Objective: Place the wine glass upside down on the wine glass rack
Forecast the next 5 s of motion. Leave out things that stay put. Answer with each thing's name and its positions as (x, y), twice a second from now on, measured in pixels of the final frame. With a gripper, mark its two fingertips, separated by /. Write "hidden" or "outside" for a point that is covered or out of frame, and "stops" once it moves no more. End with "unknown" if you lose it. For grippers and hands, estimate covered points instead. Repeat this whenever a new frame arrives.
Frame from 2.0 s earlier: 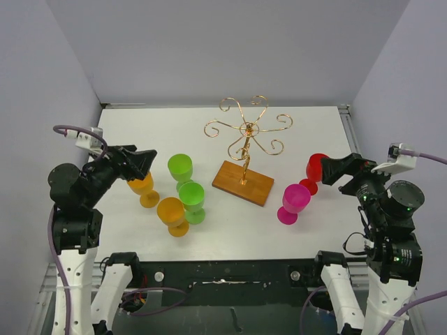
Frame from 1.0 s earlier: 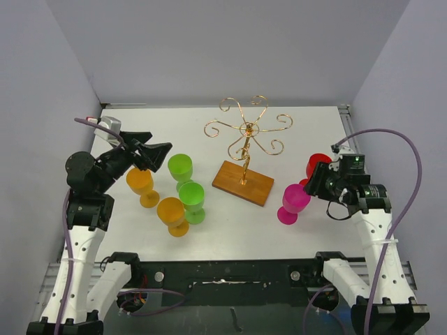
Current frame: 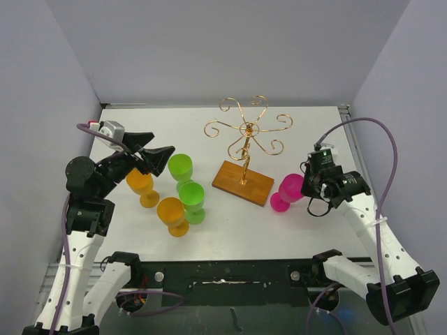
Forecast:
pink wine glass: (289, 192) (311, 148) (320, 102) (278, 80) (248, 90) (218, 100) (200, 107) (193, 113) (192, 116) (187, 119) (175, 129)
robot's left gripper: (154, 134)/(172, 145) (151, 125)/(168, 134) (161, 112)/(164, 116) (182, 108)/(178, 107) (200, 106)/(197, 105) (176, 99)/(174, 98) (181, 99)/(179, 97) (177, 96)/(176, 94) (174, 93)/(174, 93) (169, 94)/(169, 94) (165, 107)/(165, 107)
robot's right gripper: (305, 190)/(305, 190) (327, 154)/(327, 154) (345, 111)/(345, 111) (299, 88)/(299, 88) (248, 101)/(248, 101) (232, 107)/(232, 107) (228, 109)/(228, 109) (220, 112)/(220, 112) (218, 119)/(218, 119) (228, 130)/(238, 124) (225, 121)/(239, 116)

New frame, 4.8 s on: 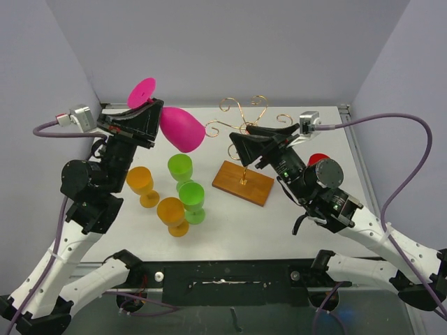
pink wine glass: (171, 119) (179, 139) (182, 145) (185, 150) (189, 151) (197, 148) (209, 147) (220, 145) (226, 137) (225, 134) (217, 134)
robot's left gripper: (159, 99)/(160, 99) (180, 123)/(180, 123) (188, 135)/(188, 136) (189, 138)/(189, 139) (190, 142)/(192, 144) (173, 149)/(183, 155) (151, 155)/(163, 159) (151, 161)/(163, 165) (155, 161)/(166, 165) (160, 162)/(170, 164) (159, 162)/(170, 165)
robot's right gripper: (233, 132)/(246, 126) (207, 121)/(221, 116) (194, 130)/(205, 129) (196, 129)/(199, 129) (196, 133)/(196, 133) (200, 135)/(200, 135) (213, 133)/(213, 133) (224, 129)/(224, 129) (232, 119)/(232, 119) (227, 116)/(227, 116) (214, 116)/(214, 116)

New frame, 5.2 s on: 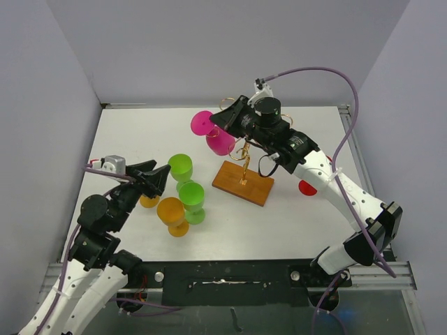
pink wine glass: (214, 134) (221, 142) (211, 146) stops
red wine glass: (316, 173) (316, 173) (316, 173) (316, 173) (316, 173) (316, 173) (316, 173) (316, 174) (322, 163) (330, 142) (323, 123)
robot's left gripper: (157, 160)/(168, 163) (154, 159)/(166, 163) (153, 159)/(165, 163) (156, 157)/(169, 163) (162, 157)/(177, 166) (164, 157)/(178, 165) (164, 157)/(178, 166) (164, 157)/(178, 166) (164, 154)/(178, 162) (172, 127)/(183, 136) (210, 103)/(213, 104)
robot's right gripper: (212, 118)/(212, 118) (215, 127)/(215, 127) (219, 128)/(223, 130) (239, 120)/(249, 122) (304, 149)/(319, 155) (317, 162)/(330, 168) (309, 159)/(317, 162) (309, 161)/(312, 162) (314, 159)/(314, 159) (334, 135)/(334, 135) (344, 117)/(344, 117)

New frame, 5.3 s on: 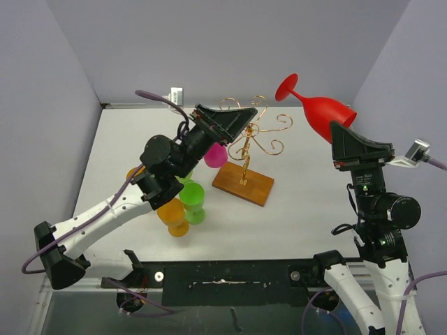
red wine glass: (319, 111) (312, 117) (307, 119) (299, 121) (287, 121) (282, 123) (295, 140) (298, 153) (298, 158) (304, 151) (322, 141)
robot's left gripper: (249, 109)/(253, 108) (276, 110)/(280, 108) (284, 104)/(285, 103) (279, 99)/(280, 99) (273, 98)/(273, 98) (275, 103)/(275, 103) (301, 130)/(301, 130) (307, 155)/(307, 155) (306, 157)/(306, 158) (294, 142)/(299, 163) (226, 128)/(240, 142)
robot's right gripper: (332, 119)/(332, 119) (330, 127)/(330, 127) (323, 133)/(323, 133) (314, 140)/(314, 140) (306, 141)/(308, 138) (319, 136)/(324, 139) (327, 132)/(333, 135) (312, 141)/(316, 142) (309, 145)/(309, 145) (313, 141)/(313, 141) (338, 128)/(338, 128)

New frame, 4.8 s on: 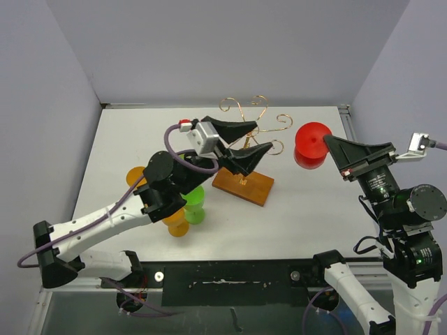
red wine glass: (312, 145) (333, 133) (308, 121) (291, 116) (283, 115) (274, 122) (272, 132) (278, 133) (285, 134) (292, 134) (292, 135)
robot's left gripper: (258, 124)/(270, 141) (178, 143)/(195, 150) (158, 153)/(176, 157) (158, 154)/(176, 158) (157, 155)/(175, 159) (157, 156)/(175, 159) (159, 156)/(177, 160) (160, 156)/(177, 160) (160, 157)/(178, 161) (163, 158)/(181, 163) (167, 158)/(185, 163)
robot's right gripper: (325, 133)/(325, 133) (345, 118)/(345, 118) (311, 102)/(311, 102) (289, 97)/(289, 97) (282, 97)/(282, 97) (274, 103)/(274, 103) (273, 112)/(273, 112) (281, 116)/(281, 116) (289, 117)/(289, 117) (296, 117)/(296, 117) (295, 117)/(295, 117)

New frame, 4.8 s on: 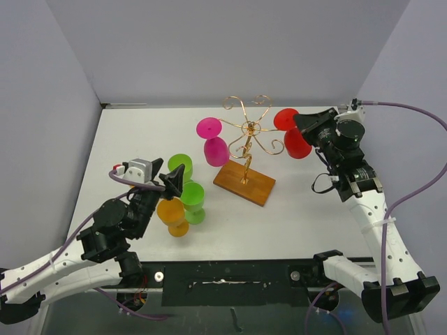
red wine glass: (293, 134) (292, 135) (293, 133) (289, 134) (281, 133) stops
green wine glass: (182, 173) (182, 173) (182, 173) (182, 173) (182, 173) (182, 173) (182, 173) (182, 173) (181, 173) (178, 172) (168, 154)
robot's left gripper: (164, 159)/(182, 163) (169, 159)/(187, 164) (169, 159)/(187, 164) (171, 159)/(189, 164) (174, 159)/(194, 165) (186, 164)/(203, 171) (171, 157)/(183, 158) (187, 159)/(194, 159) (189, 163)/(193, 163) (187, 163)/(187, 163) (170, 144)/(170, 144)
robot's right gripper: (296, 116)/(296, 116) (295, 117)/(295, 117) (299, 114)/(299, 114) (294, 113)/(295, 113) (292, 111)/(296, 115) (299, 113)/(309, 122) (315, 130)/(325, 137) (320, 141)/(331, 149) stops

